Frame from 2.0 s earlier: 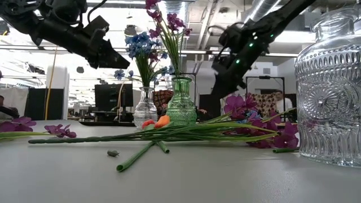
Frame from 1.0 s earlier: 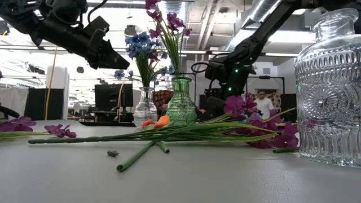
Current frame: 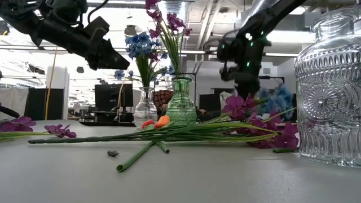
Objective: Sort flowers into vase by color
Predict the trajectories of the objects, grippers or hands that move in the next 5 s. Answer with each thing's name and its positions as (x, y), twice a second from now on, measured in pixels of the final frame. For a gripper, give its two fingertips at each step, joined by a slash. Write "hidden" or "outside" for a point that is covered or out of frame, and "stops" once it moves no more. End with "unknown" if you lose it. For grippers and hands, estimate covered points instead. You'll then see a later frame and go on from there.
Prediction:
blue flower bunch: (262, 104) (266, 78) (272, 64) (267, 53) (251, 46) (233, 39) (215, 33) (213, 31) (212, 30) (209, 27) (208, 26)
robot's left gripper: (127, 68)/(129, 65) (130, 62)/(129, 56) (128, 47)/(125, 37) (117, 28)/(110, 10) (132, 11)/outside outside (194, 30)/outside (191, 33)/(195, 1) (192, 29)/outside (194, 18)/outside (195, 16)/outside
robot's right gripper: (242, 111)/(243, 111) (247, 82)/(247, 82) (259, 67)/(258, 68) (248, 50)/(247, 50) (225, 10)/(223, 10) (218, 11)/(216, 11) (205, 26)/(202, 24) (199, 21)/(197, 18) (195, 21)/(193, 18) (200, 25)/(198, 22) (195, 27)/(193, 24)

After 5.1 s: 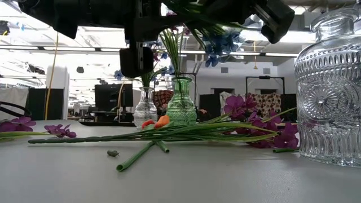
blue flower bunch: (208, 25) (202, 17) (191, 18) (170, 15) (131, 8) (106, 5) (99, 7) (105, 13) (123, 22) (133, 27) (137, 36)
robot's left gripper: (195, 13)/(195, 2) (194, 13)/(195, 8) (195, 12)/(195, 11) (183, 20)/(183, 20) outside outside (107, 13)/(107, 13) (117, 28)/(117, 27) (134, 40)/(135, 39) (142, 47)/(142, 47) (146, 54)/(146, 54)
robot's right gripper: (195, 27)/(193, 24) (196, 26)/(189, 18) (202, 4)/outside outside outside (249, 36)/(247, 38) (238, 52)/(238, 54) (223, 66)/(224, 67) (220, 72)/(221, 73) stops

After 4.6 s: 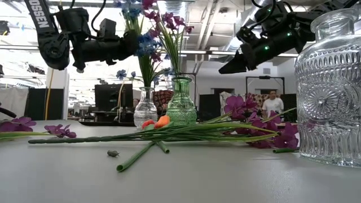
blue flower bunch: (134, 28) (137, 38) (139, 45) (136, 46) (131, 45) (130, 47) (130, 48) stops
robot's left gripper: (143, 47)/(144, 47) (146, 54)/(146, 54) (147, 67)/(148, 67) (144, 72)/(146, 71) (134, 71)/(138, 71) (130, 71)/(134, 70) (116, 78)/(118, 77) (113, 79)/(112, 73) (126, 64)/(122, 55) (157, 61)/(154, 53) (194, 83)/(192, 72)
robot's right gripper: (220, 72)/(221, 73) (220, 72)/(221, 73) (220, 72)/(221, 73) (220, 72)/(221, 73) (220, 72)/(221, 73) (220, 72)/(221, 73) (222, 67)/(223, 69) (223, 43)/(224, 49) (224, 35)/(223, 42) (226, 29)/(224, 37) (229, 24)/(225, 32)

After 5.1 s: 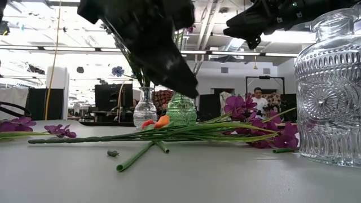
purple flower bunch: (217, 129) (217, 129) (215, 130) (211, 130) (215, 126) (219, 81) (206, 44) (185, 20) (171, 3) stops
robot's left gripper: (195, 97)/(194, 89) (189, 117)/(191, 115) (187, 130)/(190, 131) (184, 140)/(188, 143) (189, 140)/(189, 140) (202, 89)/(203, 89) (198, 31)/(198, 31) outside outside outside outside
robot's right gripper: (228, 24)/(225, 32) (229, 24)/(225, 33) (229, 26)/(226, 34) (229, 27)/(226, 35) (229, 27)/(226, 35) (235, 13)/(231, 22) outside/(247, 8) (248, 1)/(244, 11) outside outside outside

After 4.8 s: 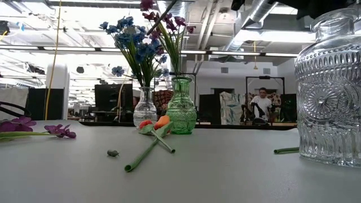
purple flower bunch: (172, 2) (171, 2) (170, 2) (184, 2) (186, 3) (193, 5) (200, 8) (208, 10) (209, 18) (203, 27) (199, 32)
robot's left gripper: outside outside outside outside outside outside outside (151, 14)/(153, 7) (143, 46)/(146, 40) stops
robot's right gripper: outside outside outside outside outside outside outside outside (212, 9)/(212, 9) (203, 29)/(203, 31) (202, 35)/(202, 38)

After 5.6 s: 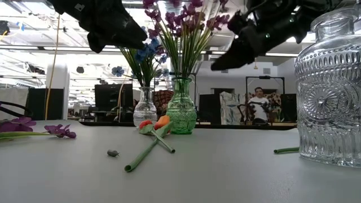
purple flower bunch: (23, 129) (23, 129) (23, 129) (23, 129) (23, 129) (23, 129) (22, 126) (37, 123) (78, 67) (93, 17) (141, 7)
robot's left gripper: (143, 46)/(146, 39) (74, 61)/(79, 45) outside outside outside outside outside outside (73, 76)/(73, 76) (119, 0)/(119, 0) outside
robot's right gripper: (213, 65)/(213, 69) (230, 89)/(229, 90) (230, 89)/(229, 90) (230, 89)/(229, 90) (230, 89)/(229, 90) (230, 89)/(229, 90) (230, 89)/(229, 90) (230, 89)/(229, 90) (230, 89)/(228, 89) (230, 85)/(229, 87) (239, 40)/(234, 50)

